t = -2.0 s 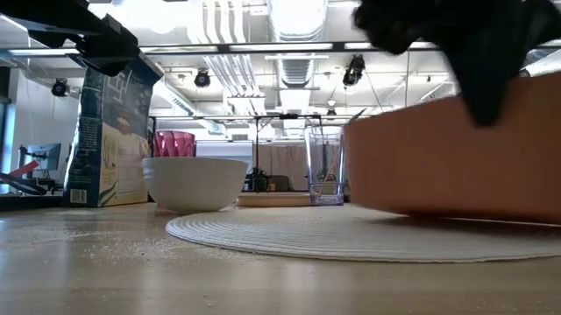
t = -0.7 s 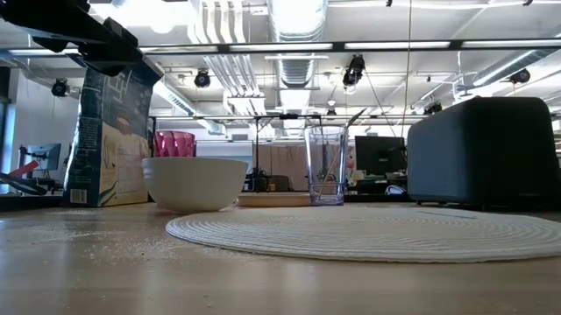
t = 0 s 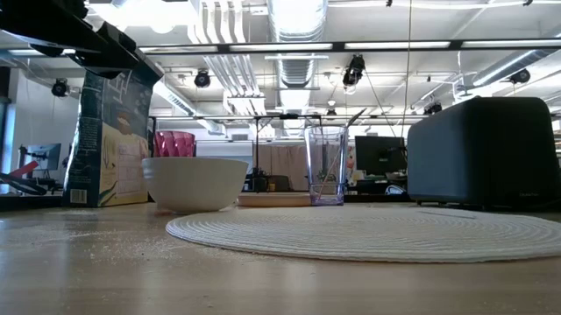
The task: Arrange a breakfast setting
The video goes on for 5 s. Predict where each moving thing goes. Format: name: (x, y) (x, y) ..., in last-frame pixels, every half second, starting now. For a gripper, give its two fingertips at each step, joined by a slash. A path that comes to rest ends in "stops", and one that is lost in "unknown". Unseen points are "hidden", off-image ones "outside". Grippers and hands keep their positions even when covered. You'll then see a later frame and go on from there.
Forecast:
round woven placemat: (368, 232) (368, 232) (368, 232) (368, 232) (368, 232) (368, 232) (368, 232) (368, 232) (358, 232) (345, 231) (343, 231)
white bowl: (195, 184) (195, 184) (195, 184) (195, 184) (195, 184) (195, 184) (195, 184) (195, 184) (190, 184) (182, 184) (181, 184)
robot's left gripper: (135, 64)/(107, 49) (134, 66)/(105, 51) (134, 66)/(106, 51) (134, 66)/(106, 51) (136, 63)/(109, 46) (140, 60)/(117, 40) (144, 62)/(125, 40) (146, 62)/(128, 40) (145, 64)/(127, 42) (142, 70)/(125, 48) (126, 83)/(100, 66)
robot's right gripper: outside outside outside outside outside (480, 95)/(492, 97) (467, 152)/(471, 151) (465, 210)/(468, 208) (435, 222)/(439, 222) (410, 195)/(413, 195) (374, 169)/(380, 172)

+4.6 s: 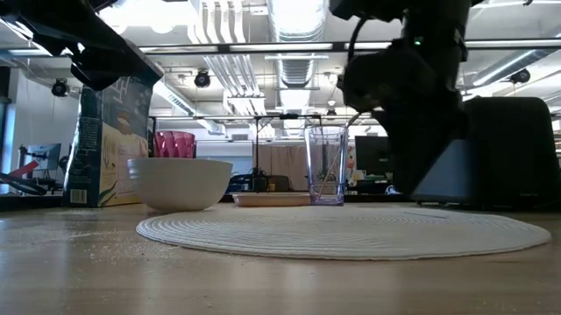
white bowl: (181, 184) (181, 184) (181, 184) (180, 184) (179, 184) (172, 183) (174, 169) (218, 158) (242, 160) (246, 162) (241, 170)
robot's left gripper: (141, 69)/(124, 47) (121, 95)/(93, 83) (136, 119)/(112, 114) (149, 150)/(130, 150) (156, 163)/(139, 164) (151, 176)/(147, 176) (152, 164)/(152, 164) (198, 120)/(198, 120) (200, 127)/(200, 127) (195, 133)/(195, 133) (188, 140)/(176, 134)
robot's right gripper: (401, 188)/(405, 189) (368, 163)/(376, 167) (365, 146)/(373, 151) (365, 146)/(373, 151) (365, 146)/(372, 151) (364, 146)/(370, 150) (364, 146)/(370, 150) (375, 146)/(376, 149) (389, 143)/(384, 145) (386, 142)/(381, 144) (348, 110)/(345, 112)

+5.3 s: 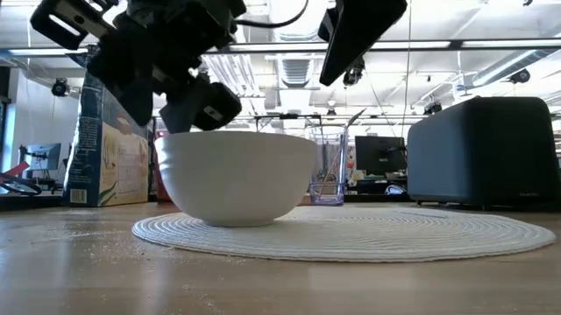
robot's left gripper: (177, 139)/(148, 125) (182, 110)/(158, 101) (231, 118)/(220, 117) (261, 157)/(255, 156) (256, 193)/(253, 192) (252, 199)/(250, 201) (245, 203)/(244, 204) (244, 207)/(244, 207) (251, 190)/(251, 190) (261, 172)/(261, 172) (258, 160)/(258, 160)
robot's right gripper: (329, 79)/(326, 83) (342, 85)/(340, 89) (337, 93)/(337, 96) (354, 125)/(354, 125) (353, 128)/(354, 128) (353, 128)/(354, 128) (353, 128)/(354, 128) (353, 128)/(354, 128) (354, 128)/(354, 128) (364, 129)/(364, 129) (381, 128)/(381, 128)

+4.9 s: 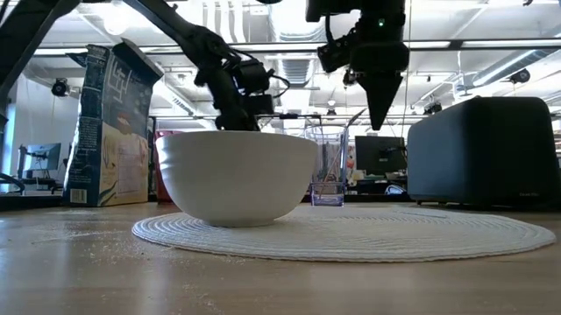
beige plate: hidden (261, 129) (271, 107) (281, 80) (281, 68) (293, 52) (321, 67) (359, 92) (397, 117) (414, 165) (391, 177)
robot's left gripper: (258, 164)/(258, 164) (257, 124)/(257, 124) (251, 98)/(251, 98) (246, 70)/(246, 70) (235, 50)/(235, 50) (245, 26)/(245, 26) (250, 19)/(250, 19) (267, 13)/(253, 7) (269, 21)/(250, 13) (245, 32)/(223, 23) (217, 20)/(194, 7)
robot's right gripper: (378, 129)/(378, 129) (390, 121)/(390, 121) (398, 72)/(398, 73) (385, 51)/(382, 53) (357, 37)/(350, 39) (357, 42)/(349, 44) (365, 34)/(365, 34) (360, 33)/(360, 33) (423, 81)/(423, 81) (450, 142)/(450, 142) (427, 142)/(426, 143)

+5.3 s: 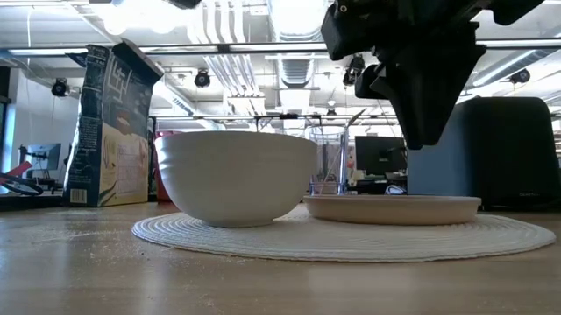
robot's left gripper: (192, 7)/outside (147, 24)/(118, 2) (161, 31)/(132, 6) (198, 53)/(193, 40) (178, 82)/(176, 73) (169, 90)/(163, 83) (190, 109)/(188, 111) (188, 87)/(192, 86) (180, 115)/(184, 115) (180, 130)/(183, 132) (180, 140)/(183, 142)
robot's right gripper: (429, 140)/(418, 145) (416, 107)/(400, 114) (388, 90)/(379, 94) (378, 106)/(367, 106) (348, 108)/(342, 109) (338, 88)/(333, 91) (335, 92)/(331, 94) (334, 101)/(332, 102) (336, 103)/(333, 104) (339, 107)/(335, 107) (340, 107)/(336, 108)

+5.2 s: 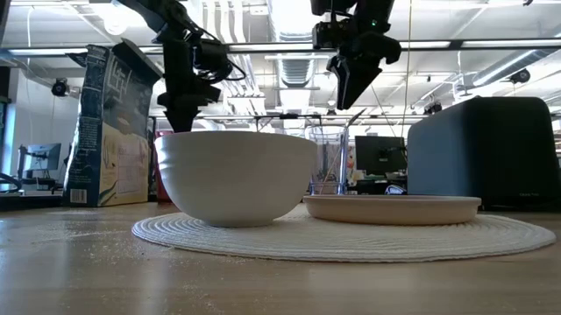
pink plastic cup: (174, 166) (175, 166) (192, 159) (227, 139) (260, 120) (263, 140) (264, 146) stops
robot's left gripper: (182, 143)/(185, 144) (184, 143)/(184, 143) (197, 135)/(197, 135) (235, 103)/(235, 103) (253, 92)/(253, 92) (259, 107)/(259, 107) (260, 110)/(260, 110) (262, 101)/(261, 100) (241, 40)/(240, 39) (180, 18)/(180, 16) (183, 36)/(182, 34)
robot's right gripper: (345, 108)/(341, 109) (353, 109)/(347, 110) (361, 98)/(356, 100) (359, 94)/(357, 97) (367, 104)/(365, 107) (369, 105)/(367, 108) (371, 105)/(370, 109) (366, 105)/(366, 108) (358, 103)/(358, 106) (376, 82)/(372, 91) (392, 71)/(387, 83)

